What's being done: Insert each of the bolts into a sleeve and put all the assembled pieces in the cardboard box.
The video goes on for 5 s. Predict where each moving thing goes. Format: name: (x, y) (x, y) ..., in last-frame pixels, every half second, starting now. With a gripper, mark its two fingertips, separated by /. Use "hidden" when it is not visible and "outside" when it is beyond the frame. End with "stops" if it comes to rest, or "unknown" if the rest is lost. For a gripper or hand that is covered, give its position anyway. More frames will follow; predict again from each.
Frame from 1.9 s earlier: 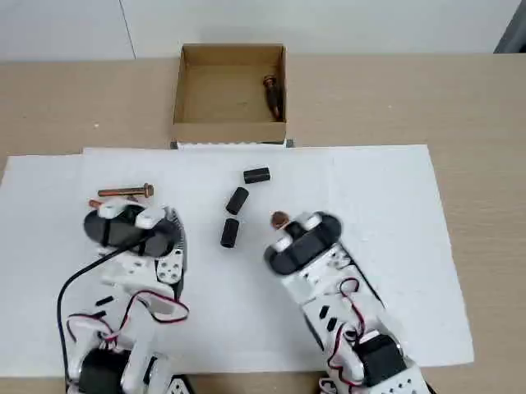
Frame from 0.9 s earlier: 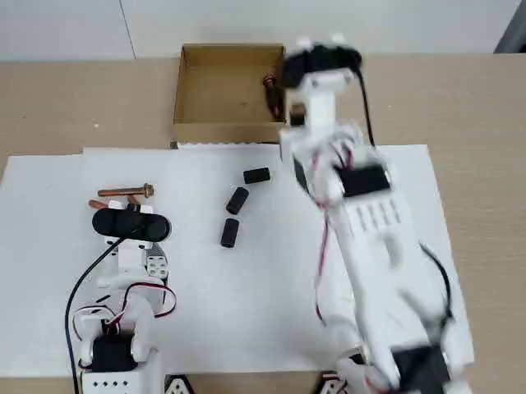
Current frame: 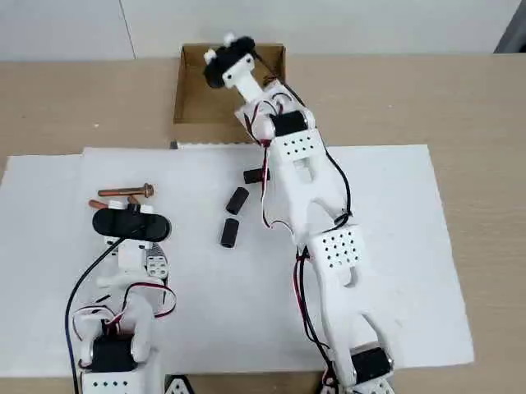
black sleeve: (230, 233) (230, 233) (230, 233) (230, 233) (230, 233) (230, 233) (230, 233) (230, 233) (231, 234) (227, 235) (223, 219)
left gripper: (143, 232)/(151, 232) (143, 232)/(151, 232) (138, 232)/(146, 232) (133, 231)/(141, 231) stops
right gripper: (254, 108)/(268, 101) (248, 108)/(267, 98) (244, 104)/(266, 94) (246, 108)/(269, 102) (240, 150)/(264, 148) (222, 199)/(247, 199) (219, 210)/(245, 210) (217, 221)/(242, 221) (216, 230)/(241, 228) (215, 234)/(235, 231) (214, 219)/(232, 216)

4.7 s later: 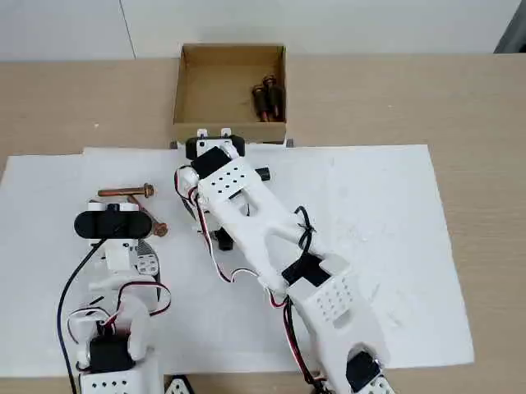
black sleeve: (224, 236) (223, 208) hidden hidden (368, 255) stops
left gripper: (131, 231)/(139, 231) (131, 231)/(139, 231) (131, 231)/(139, 231) (123, 222)/(131, 223) (110, 207)/(119, 208) (108, 199)/(116, 204) (113, 197)/(121, 207) (110, 196)/(115, 216) (111, 195)/(116, 217) (115, 196)/(120, 217) (120, 198)/(124, 217)
right gripper: (215, 236)/(232, 231) (214, 209)/(232, 206) (292, 173)/(311, 177) (339, 198)/(359, 204) (351, 237)/(372, 244) (356, 251)/(378, 259) stops

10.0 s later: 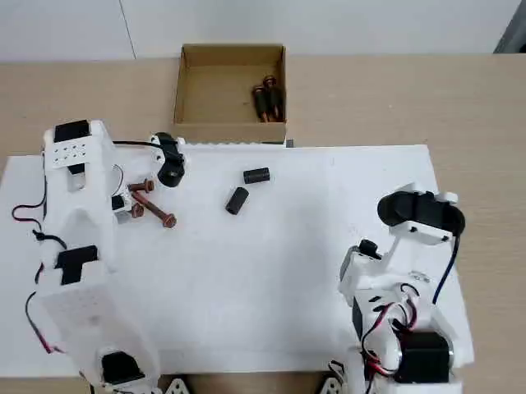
copper bolt: (154, 209) (154, 209) (154, 209) (155, 208) (157, 206) (159, 203) (160, 202) (160, 202) (162, 200) stops
copper bolt: (117, 207) (117, 206) (117, 206) (118, 204) (118, 202) (119, 200) (119, 200) (119, 201) (118, 205) (128, 188) hidden
left gripper: (121, 196)/(124, 218) (121, 196)/(125, 218) (121, 195)/(125, 218) (122, 192)/(126, 214) (123, 185)/(128, 206) (124, 178)/(129, 198) (125, 179)/(130, 200) (126, 188)/(130, 205) (127, 197)/(131, 209) (135, 180)/(140, 192) (157, 179)/(164, 189)

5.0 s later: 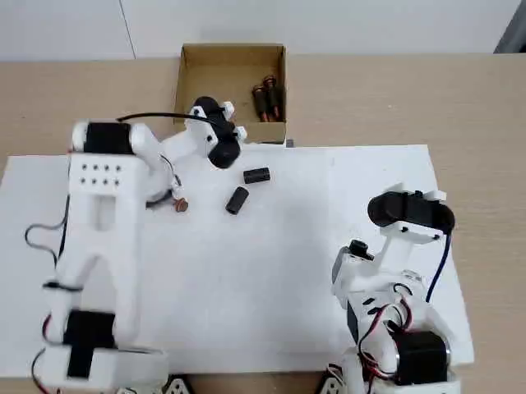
black sleeve: (358, 251) (350, 246) (335, 236) (329, 232) hidden hidden (237, 234) (236, 234) (236, 232) (238, 230) (242, 229)
copper bolt: hidden hidden (151, 201) (155, 206) (161, 201) (185, 203) (208, 205) (216, 209) (222, 214) (232, 224) (241, 229)
left gripper: (157, 179)/(164, 189) (155, 190)/(165, 197) (144, 191)/(157, 194) (145, 192)/(158, 192) (145, 191)/(159, 186) (169, 192)/(183, 187) (192, 194)/(206, 188) (201, 197)/(215, 191) (207, 202)/(221, 197) (218, 213)/(233, 212) (220, 216)/(241, 225)
right gripper: (346, 249)/(367, 254) (339, 244)/(360, 249) (324, 235)/(345, 237) (304, 230)/(324, 227) (268, 226)/(286, 218) (250, 231)/(267, 221) (233, 237)/(248, 224) (229, 238)/(244, 224) (228, 236)/(243, 222) (230, 234)/(244, 219) (233, 232)/(248, 217)

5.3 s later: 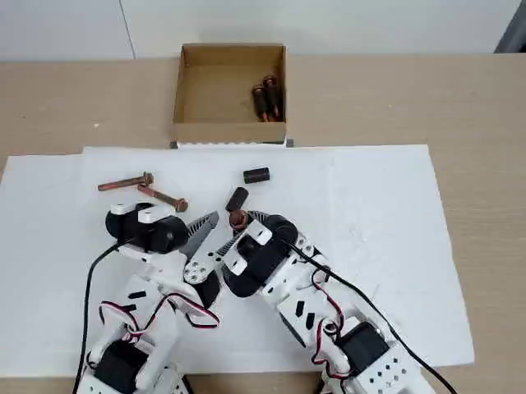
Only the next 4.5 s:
black sleeve: (244, 228) (276, 216) (301, 220) hidden hidden hidden hidden hidden hidden (245, 105)
copper bolt: (245, 228) (276, 213) (301, 216) hidden hidden hidden (246, 105) hidden hidden (245, 104)
left gripper: (217, 213)/(243, 231) (175, 193)/(184, 195) (161, 219)/(170, 220) (162, 222)/(171, 222) (163, 224)/(171, 225) stops
right gripper: (236, 231)/(251, 215) (267, 221)/(284, 210) (289, 221)/(309, 217) (272, 182)/(289, 175) (254, 142)/(270, 134) (241, 112)/(255, 102) (234, 112)/(253, 98) (233, 101)/(253, 87) (246, 97)/(269, 87) (253, 120)/(277, 116)

